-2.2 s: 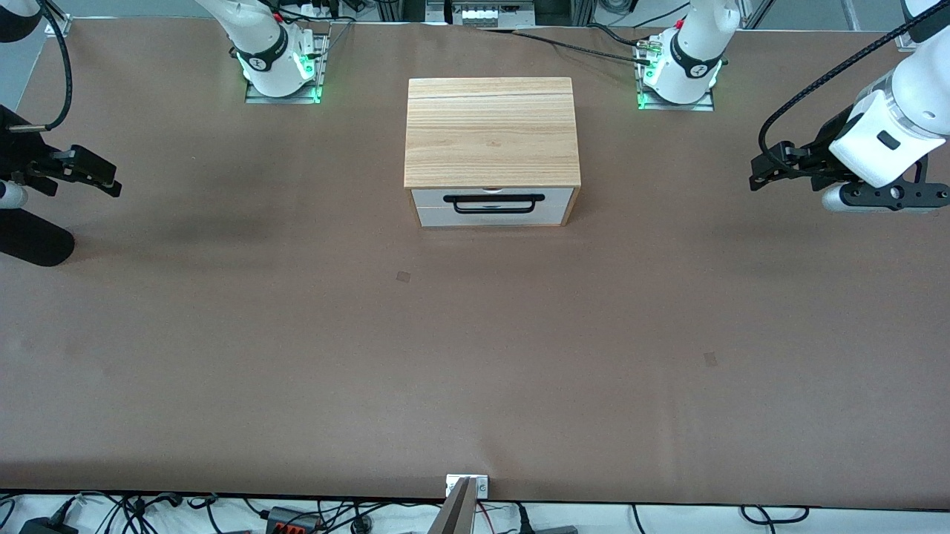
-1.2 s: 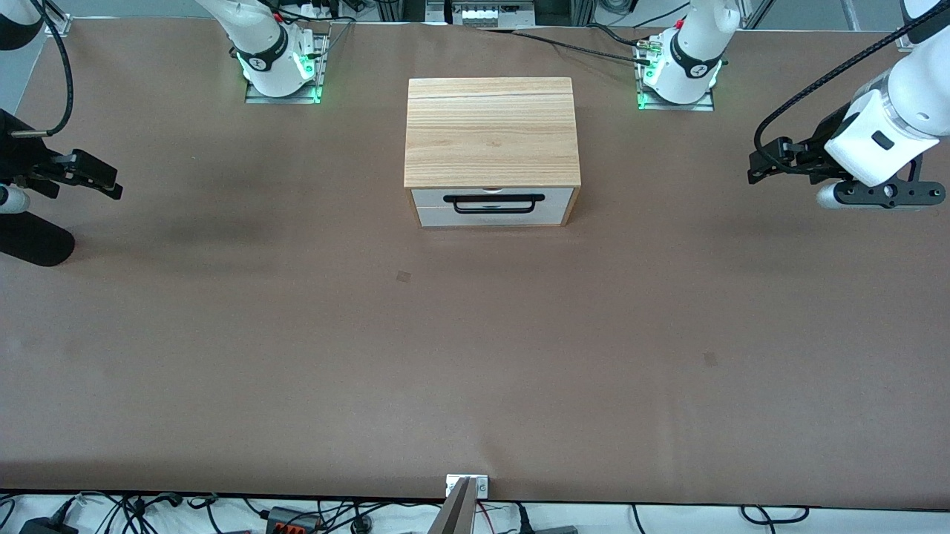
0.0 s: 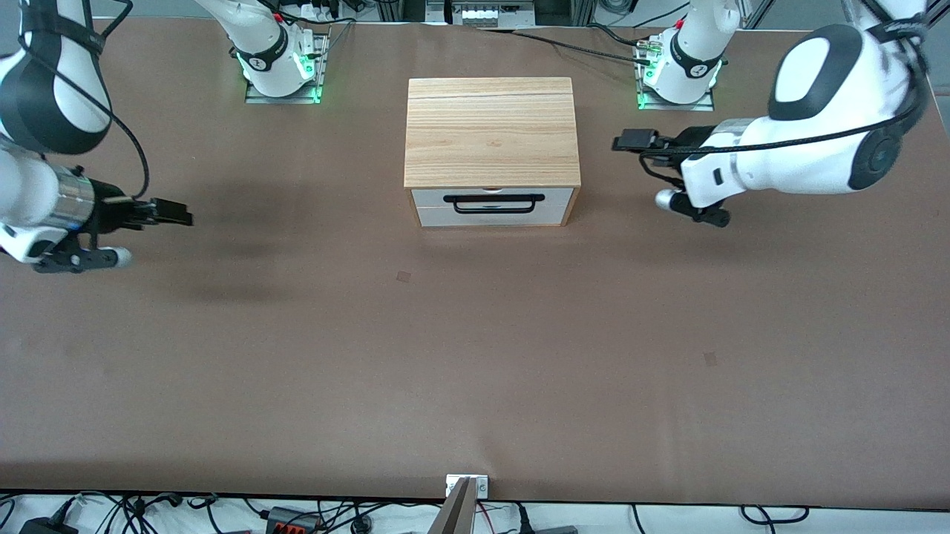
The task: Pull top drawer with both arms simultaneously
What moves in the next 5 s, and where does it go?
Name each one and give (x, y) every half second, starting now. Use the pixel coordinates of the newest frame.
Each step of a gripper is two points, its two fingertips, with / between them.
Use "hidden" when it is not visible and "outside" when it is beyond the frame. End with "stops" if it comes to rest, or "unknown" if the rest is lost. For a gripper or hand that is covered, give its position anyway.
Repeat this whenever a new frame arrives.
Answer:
robot's left gripper: (616, 143)/(653, 158) (566, 174)/(590, 199) (564, 204)/(571, 224) (538, 206)/(538, 226) (530, 203)/(531, 218) (525, 199)/(526, 209) (524, 200)/(524, 206) stops
robot's right gripper: (142, 224)/(188, 220) (256, 241)/(284, 232) (342, 246)/(360, 230) (398, 255)/(404, 237) (433, 234)/(435, 215) (461, 225)/(461, 204) (468, 220)/(469, 205) (470, 218)/(471, 207) (472, 214)/(473, 204) stops

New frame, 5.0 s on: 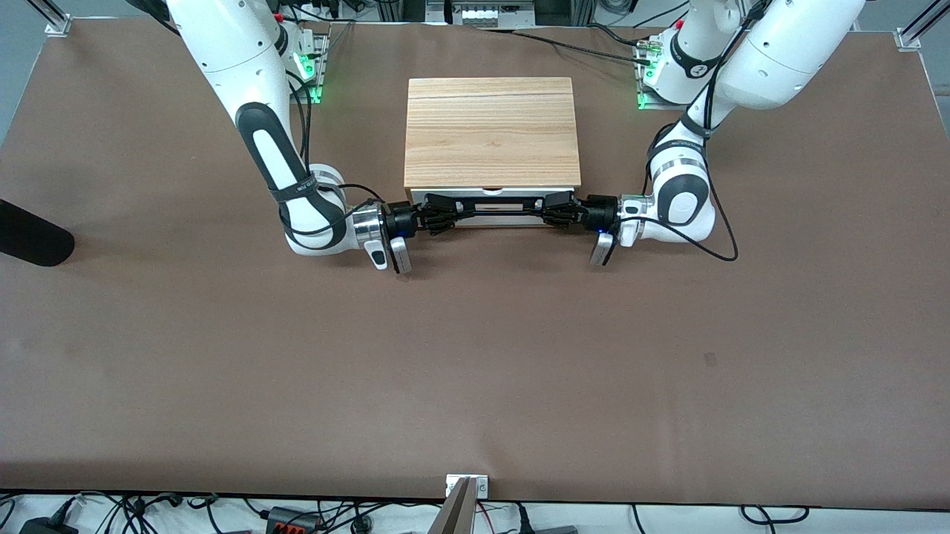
white-fronted wooden drawer with black handle: (493, 157) (493, 168) (493, 188) (493, 201) stops
robot's left gripper: (522, 207)/(522, 210) (524, 220)/(524, 223) (524, 241)/(523, 245) (526, 254)/(526, 257) (528, 257)/(527, 264) (538, 254)/(535, 272) (545, 259)/(542, 277) (580, 255)/(585, 275) (631, 250)/(647, 273) (696, 222)/(732, 245) (751, 191)/(807, 202)
robot's right gripper: (474, 211)/(474, 207) (475, 224)/(475, 220) (474, 245)/(474, 241) (476, 259)/(476, 255) (475, 269)/(476, 261) (466, 281)/(467, 261) (464, 286)/(466, 267) (409, 282)/(425, 267) (303, 271)/(328, 264) (260, 273)/(293, 275) (153, 257)/(206, 257)

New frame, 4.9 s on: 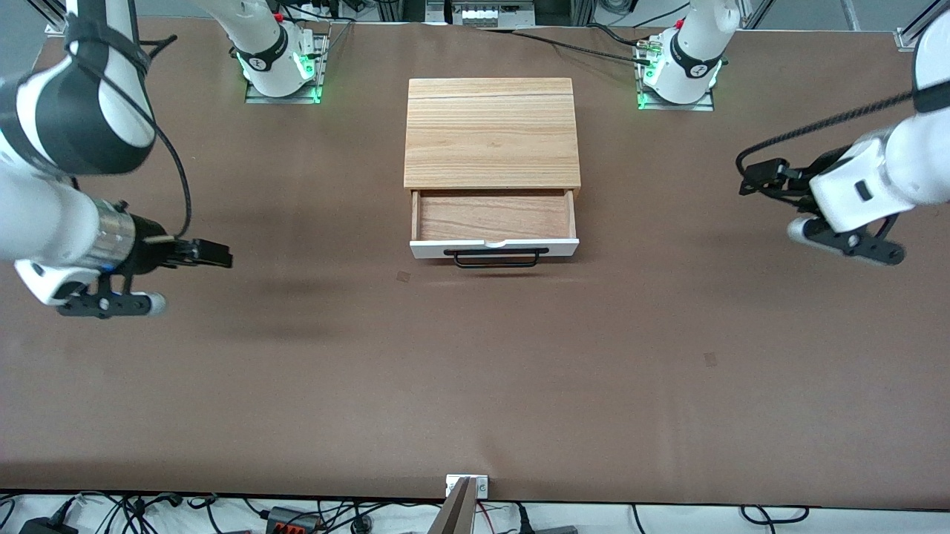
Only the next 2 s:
robot's left gripper: (744, 190)/(797, 206) (772, 196)/(829, 192) (771, 181)/(830, 186) (769, 174)/(827, 180) (767, 170)/(826, 176)
robot's right gripper: (175, 262)/(226, 262) (32, 230)/(89, 240) (27, 223)/(86, 231) (46, 201)/(102, 208) (57, 185)/(113, 191)

